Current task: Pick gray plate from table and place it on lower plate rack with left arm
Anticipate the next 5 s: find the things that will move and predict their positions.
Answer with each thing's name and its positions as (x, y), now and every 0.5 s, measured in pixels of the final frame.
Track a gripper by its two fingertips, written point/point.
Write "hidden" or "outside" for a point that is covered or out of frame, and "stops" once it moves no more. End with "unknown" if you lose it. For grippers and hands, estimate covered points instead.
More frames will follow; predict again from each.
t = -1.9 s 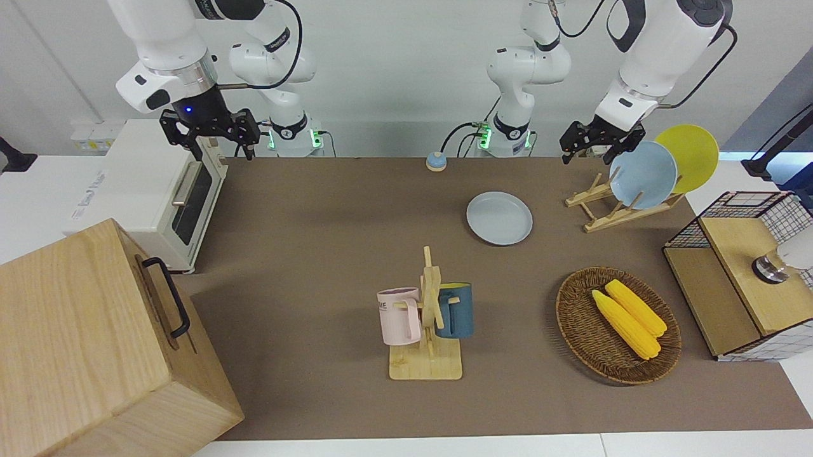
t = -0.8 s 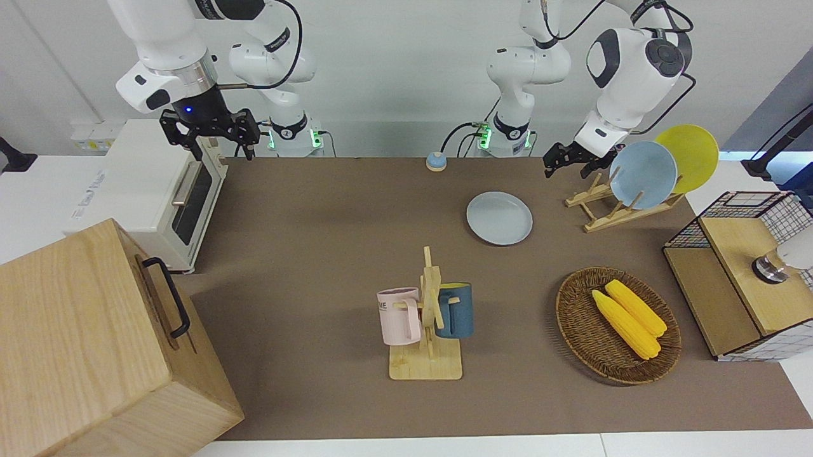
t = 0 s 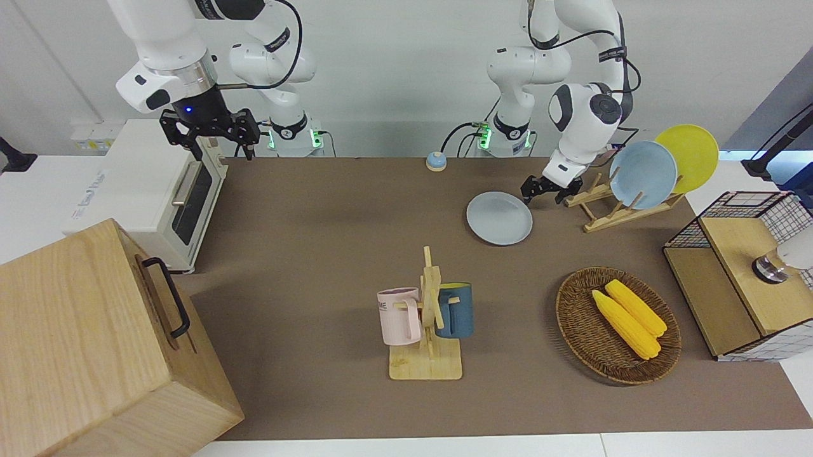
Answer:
gray plate: (499, 218) (499, 218) (499, 218) (499, 218) (499, 218) (498, 218) (503, 208) (522, 186) (556, 164) (591, 149) (610, 143)
robot's left gripper: (528, 202)/(556, 201) (518, 211)/(547, 211) (514, 214)/(541, 213) (521, 216)/(531, 216) (525, 216)/(527, 216) (526, 216)/(527, 216) (531, 204)/(531, 204) (552, 179)/(553, 179) (591, 150)/(591, 149) (628, 131)/(628, 131) (649, 117)/(650, 117)

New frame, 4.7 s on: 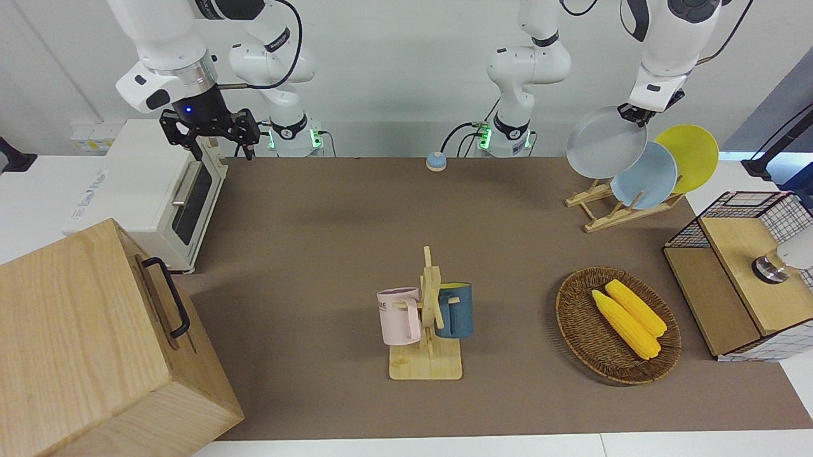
gray plate: (607, 142) (612, 144) (612, 155) (608, 173) (607, 183) (606, 189) stops
robot's left gripper: (642, 122)/(643, 122) (645, 120)/(646, 119) (640, 129)/(641, 128) (629, 145)/(630, 145) (627, 153)/(628, 152) (626, 160)/(627, 159) (623, 165)/(624, 164) (618, 171)/(632, 158) (612, 179)/(639, 152) (596, 185)/(625, 159) (563, 187)/(596, 170)

